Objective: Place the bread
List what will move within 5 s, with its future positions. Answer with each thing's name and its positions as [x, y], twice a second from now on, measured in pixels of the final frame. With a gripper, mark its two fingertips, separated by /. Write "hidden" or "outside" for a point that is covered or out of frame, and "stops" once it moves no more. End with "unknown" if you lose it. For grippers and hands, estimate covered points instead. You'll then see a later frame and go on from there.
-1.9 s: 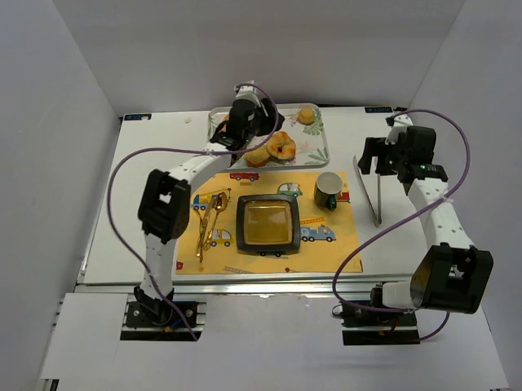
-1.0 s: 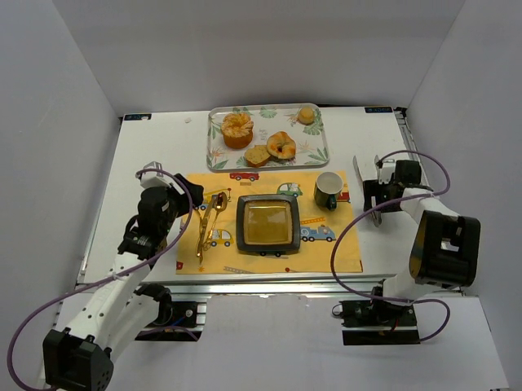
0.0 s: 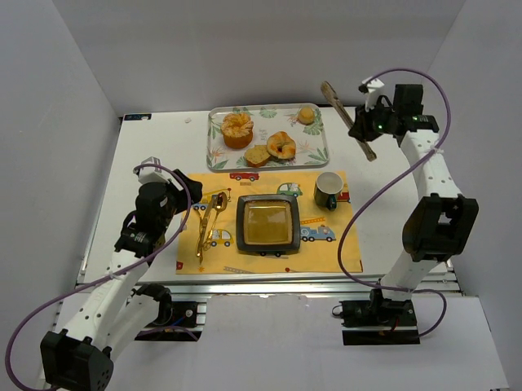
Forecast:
metal tongs: [348, 121] [315, 136] [301, 147] [304, 159] [303, 161] [301, 162] [299, 162] [298, 162] [303, 158] [293, 184] [288, 215]
bagel: [281, 146] [281, 146] [281, 146] [281, 146] [281, 146] [281, 146] [281, 146] [280, 145] [282, 138] [266, 170] [257, 207]
robot's right gripper: [350, 133]/[354, 131] [319, 142]/[324, 139] [304, 149]/[308, 147] [305, 168]/[311, 162] [304, 168]/[311, 159] [304, 170]/[310, 161] [302, 171]/[308, 162] [305, 171]/[308, 166] [311, 163]/[314, 159] [312, 196]/[314, 191] [311, 226]/[312, 220]

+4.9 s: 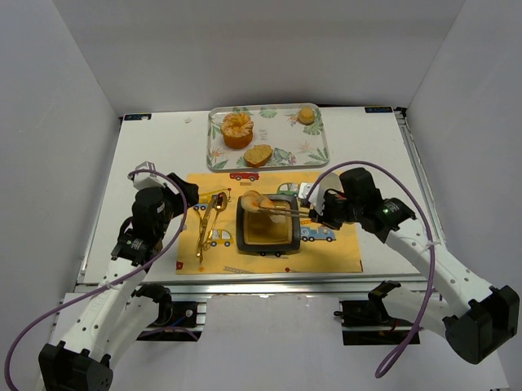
metal tongs: [287, 212] [292, 229] [289, 224] [286, 187] [283, 162] [282, 162] [281, 163] [285, 160] [291, 197] [297, 224] [294, 216]
bagel: [257, 203] [257, 226] [258, 232] stops
bread slice: [258, 156] [258, 156] [258, 156] [258, 156] [258, 156] [258, 156] [257, 155] [258, 150] [262, 186] [265, 214] [267, 220]
robot's right gripper: [311, 218]/[312, 213] [311, 235]/[312, 224] [310, 226]/[311, 219] [290, 176]/[292, 169] [287, 166]/[290, 156] [286, 169]/[289, 159] [288, 169]/[290, 163] [291, 164]/[293, 160] [312, 207]/[312, 202] [317, 234]/[318, 223] [312, 221]/[314, 213]

